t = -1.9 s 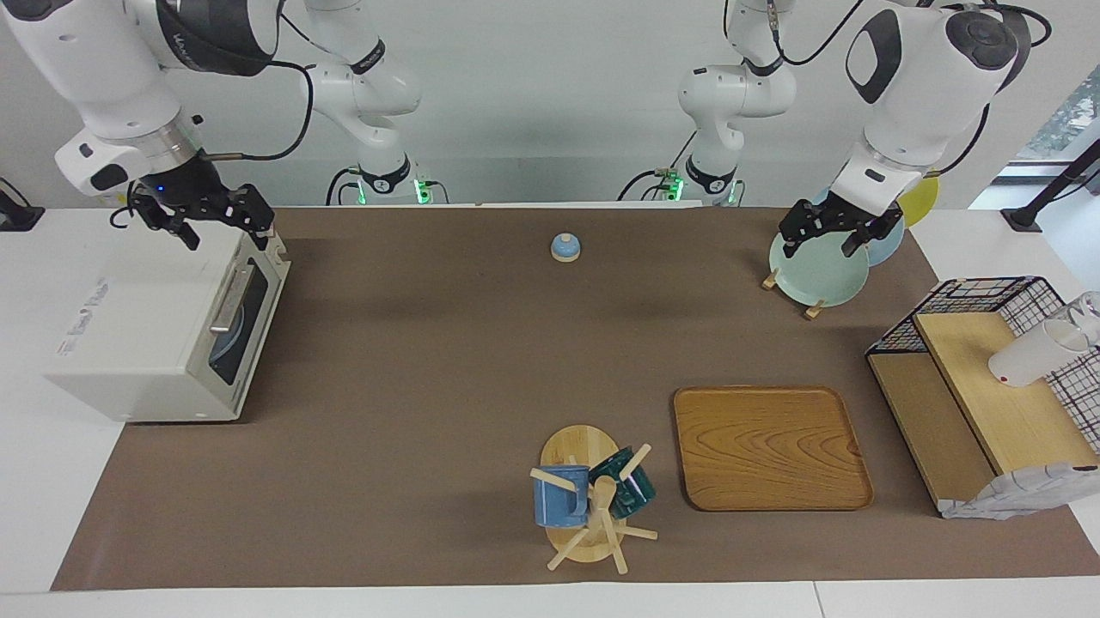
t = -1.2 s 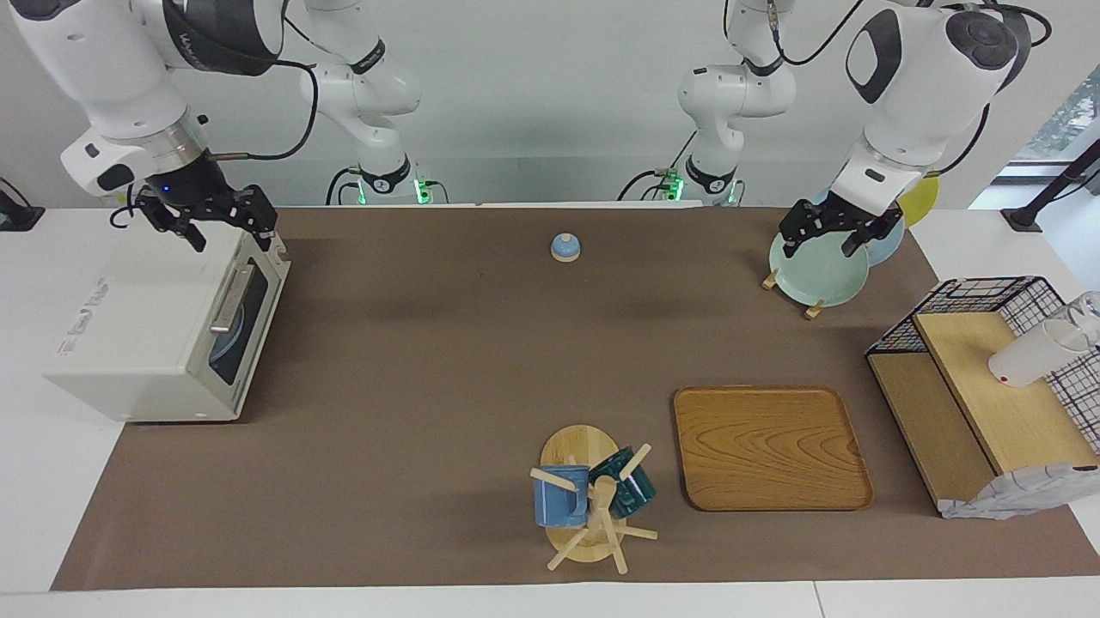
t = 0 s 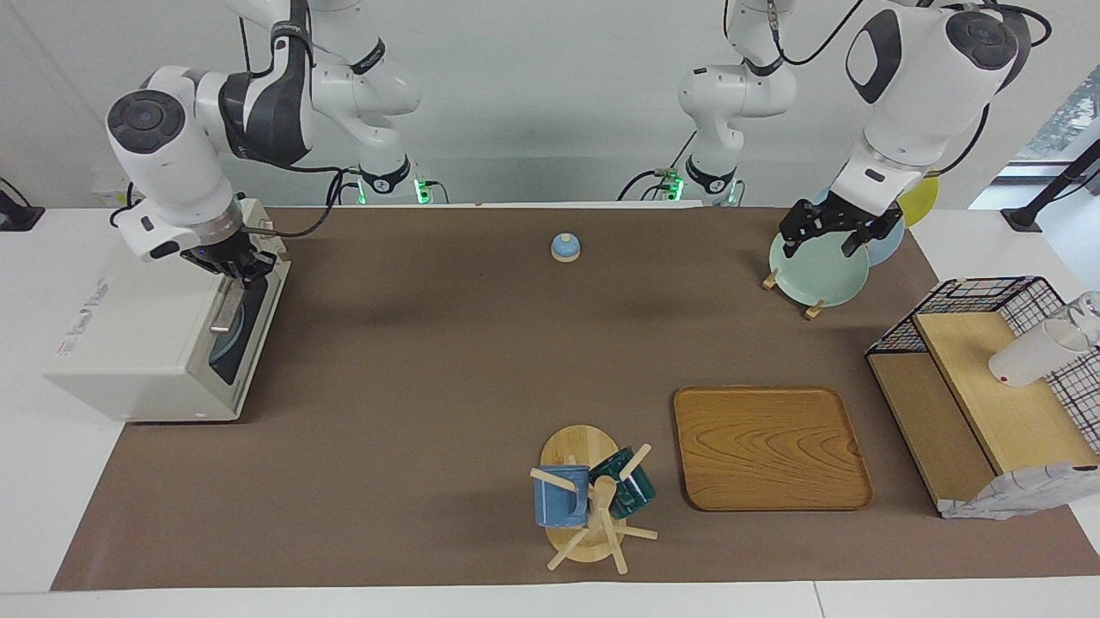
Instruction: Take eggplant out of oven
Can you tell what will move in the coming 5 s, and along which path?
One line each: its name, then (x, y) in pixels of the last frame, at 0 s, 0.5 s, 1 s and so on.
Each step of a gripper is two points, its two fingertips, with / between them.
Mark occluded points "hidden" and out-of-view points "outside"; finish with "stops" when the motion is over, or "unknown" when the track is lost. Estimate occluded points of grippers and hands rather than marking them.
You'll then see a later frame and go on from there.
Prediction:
white toaster oven door: (249, 324) (251, 324) (257, 326) (271, 330) (287, 338) (297, 347) stops
light blue plate: (217, 331) (217, 331) (217, 331) (222, 330) (232, 330) (241, 331) (246, 333) (247, 333) (250, 333) (287, 330) (368, 331)
dark purple eggplant: hidden hidden hidden (211, 326) (217, 327) (229, 331) (232, 331) (234, 331) (236, 331) (280, 330) (362, 331)
robot's right gripper: (243, 287)/(244, 287) (241, 290)/(241, 290) (257, 295)/(258, 295) (301, 310)/(302, 310) (338, 338)/(339, 338) (347, 353)/(348, 353) (301, 325)/(329, 328) (280, 324)/(313, 328) (287, 329)/(300, 329) (328, 318)/(329, 317) (434, 312)/(435, 312)

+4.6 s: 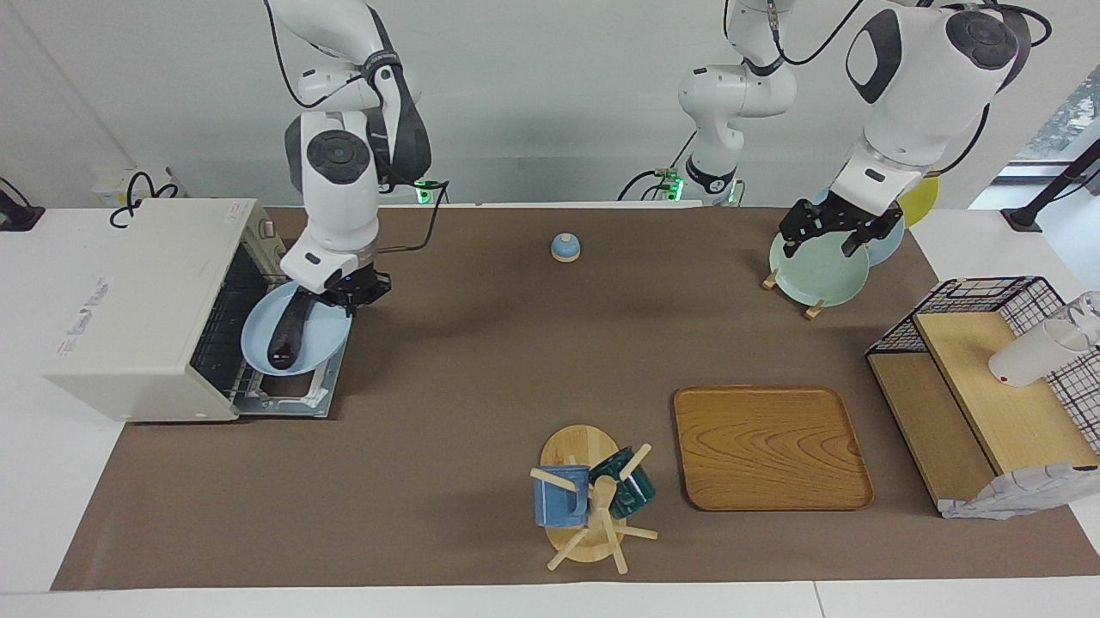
white toaster oven door: (299, 347) (299, 347) (299, 347) (299, 347) (299, 347) (299, 347) (299, 347) (299, 347) (297, 345) (289, 339) (254, 327)
light blue plate: (296, 330) (391, 332) (486, 334) (564, 338) (565, 346) stops
dark purple eggplant: (291, 330) (385, 331) (479, 332) (554, 334) (549, 341) stops
robot's left gripper: (792, 253)/(846, 251) (792, 253)/(846, 251) (792, 253)/(846, 251) (792, 253)/(846, 251) (792, 253)/(846, 251) (791, 253)/(845, 251) (734, 272)/(787, 275) (623, 323)/(672, 326) (540, 331)/(586, 338) (521, 332)/(565, 340) (532, 341)/(563, 346)
robot's right gripper: (348, 313)/(350, 313) (471, 315)/(472, 315) (567, 337)/(568, 337) (609, 334)/(610, 334) (598, 346)/(620, 348) (480, 337)/(494, 339) (385, 345)/(385, 345) (363, 347)/(363, 347) (349, 346)/(349, 346) (334, 330)/(335, 330) (250, 293)/(251, 293)

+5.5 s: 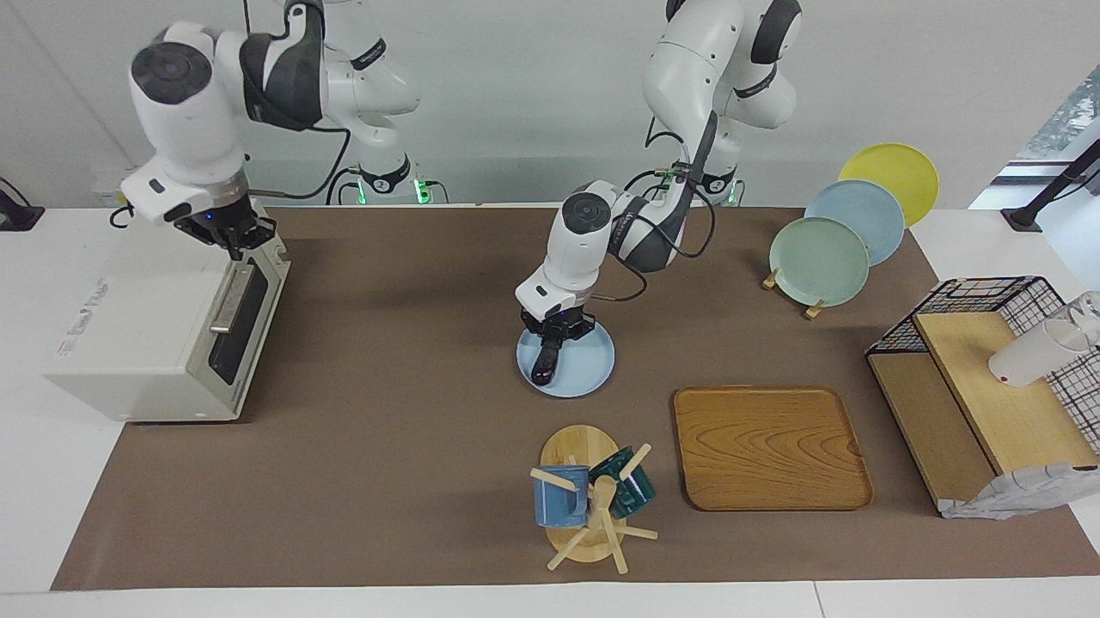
dark purple eggplant: (548, 350) (648, 363) (752, 395) (788, 439) (785, 443) stops
robot's left gripper: (543, 346)/(557, 348) (625, 352)/(641, 352) (773, 381)/(788, 380) (775, 428)/(789, 426) (772, 432)/(791, 431) (796, 383)/(845, 378) (830, 262)/(881, 257) (802, 257)/(854, 253) (804, 228)/(857, 223) (803, 242)/(857, 240) (804, 243)/(858, 241)
robot's right gripper: (237, 255)/(237, 256) (218, 220)/(242, 222) (200, 215)/(264, 218) (190, 217)/(254, 221) (189, 229)/(253, 233) stops

